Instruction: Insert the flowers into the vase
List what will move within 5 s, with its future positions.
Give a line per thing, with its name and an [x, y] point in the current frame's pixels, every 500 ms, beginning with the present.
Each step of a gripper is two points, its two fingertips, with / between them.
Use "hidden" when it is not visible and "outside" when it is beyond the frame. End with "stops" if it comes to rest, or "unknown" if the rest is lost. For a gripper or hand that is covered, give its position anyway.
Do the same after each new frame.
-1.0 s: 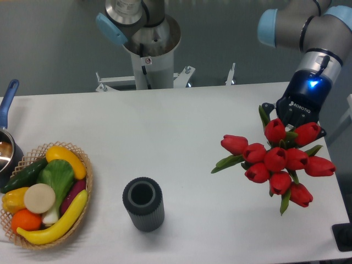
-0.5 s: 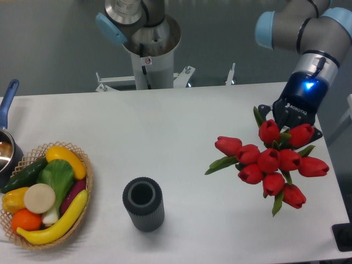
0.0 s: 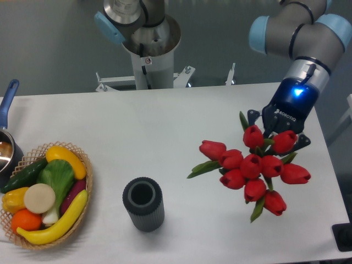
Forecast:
red tulip bouquet: [252, 167] [230, 153] [194, 129] [163, 116] [142, 128] [134, 145] [129, 162] [126, 176] [125, 182] [121, 190] [124, 190]
gripper: [257, 166]/[254, 164] [239, 167]/[236, 165] [203, 155]/[201, 153] [166, 141]/[164, 139] [148, 155]/[147, 153] [142, 166]/[141, 164] [138, 176]/[135, 173] [137, 186]/[134, 183] [136, 188]/[133, 184] [146, 196]/[134, 179] [164, 198]/[143, 170]

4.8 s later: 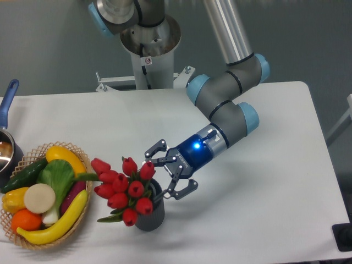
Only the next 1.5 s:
red tulip bouquet: [125, 191] [123, 189] [123, 184] [123, 184]
gripper: [155, 198]/[138, 174] [194, 194]/[169, 168] [316, 146]/[279, 136] outside/[319, 88]

